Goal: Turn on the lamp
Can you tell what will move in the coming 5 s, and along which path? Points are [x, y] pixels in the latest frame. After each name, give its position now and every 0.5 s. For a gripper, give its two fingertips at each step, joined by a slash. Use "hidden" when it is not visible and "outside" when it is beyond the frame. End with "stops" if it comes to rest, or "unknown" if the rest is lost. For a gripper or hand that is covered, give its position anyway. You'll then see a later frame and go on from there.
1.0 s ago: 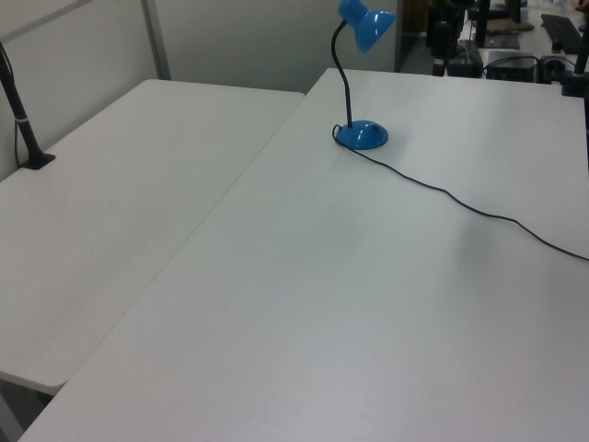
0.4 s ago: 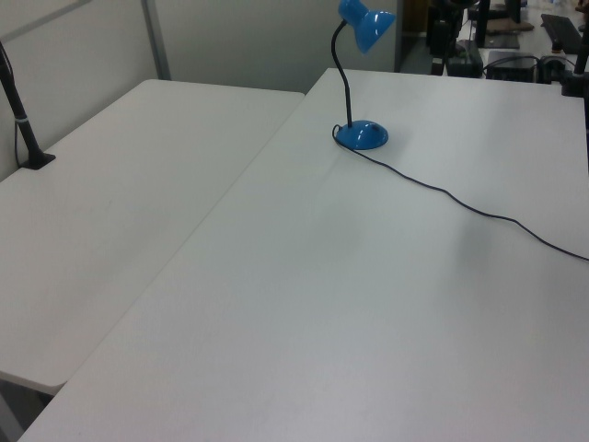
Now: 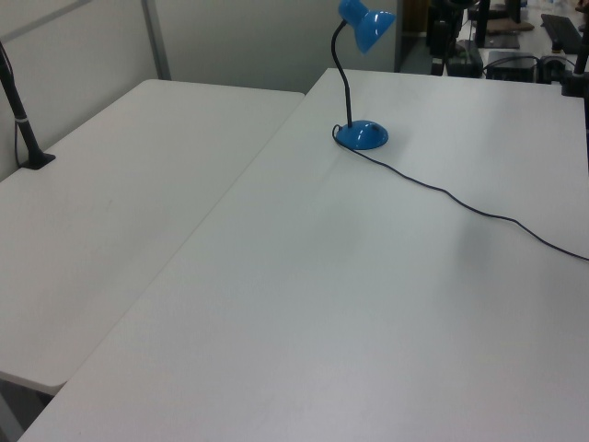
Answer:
gripper: [447, 58]/[437, 75] [447, 59]/[436, 76] [447, 63]/[444, 81] [446, 60]/[442, 76] [413, 97]/[413, 97] [398, 109]/[398, 109] [386, 118]/[386, 119] [377, 116]/[377, 116] [375, 121]/[375, 121] stops

